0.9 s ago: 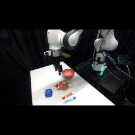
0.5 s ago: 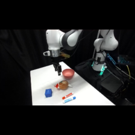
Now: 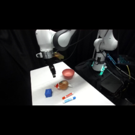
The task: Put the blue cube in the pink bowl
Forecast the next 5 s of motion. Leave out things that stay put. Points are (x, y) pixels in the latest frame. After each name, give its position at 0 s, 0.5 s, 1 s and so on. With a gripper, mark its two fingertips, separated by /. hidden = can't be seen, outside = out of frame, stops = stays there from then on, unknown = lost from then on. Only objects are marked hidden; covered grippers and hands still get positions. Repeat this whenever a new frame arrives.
blue cube: (49, 93) (49, 93) (49, 93) (49, 93) (49, 93) (49, 93) (49, 93) (49, 93) (49, 92) (51, 85) (53, 78)
gripper: (52, 72)/(55, 77) (46, 74)/(47, 80) (41, 76)/(41, 83) (44, 83)/(43, 91) (46, 87)/(44, 95) (48, 88)/(46, 96) (50, 88)/(48, 96) (50, 90)/(49, 95) (51, 90)/(50, 94) (51, 82)/(51, 86) (53, 75)/(54, 78)

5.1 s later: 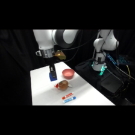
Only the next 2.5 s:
blue cube: (53, 77) (60, 72) (66, 68) (68, 66) (69, 68) (70, 72)
gripper: (54, 74)/(55, 78) (61, 70)/(62, 73) (67, 66)/(67, 69) (69, 65)/(69, 67) (69, 67)/(69, 69) (70, 69)/(70, 72)

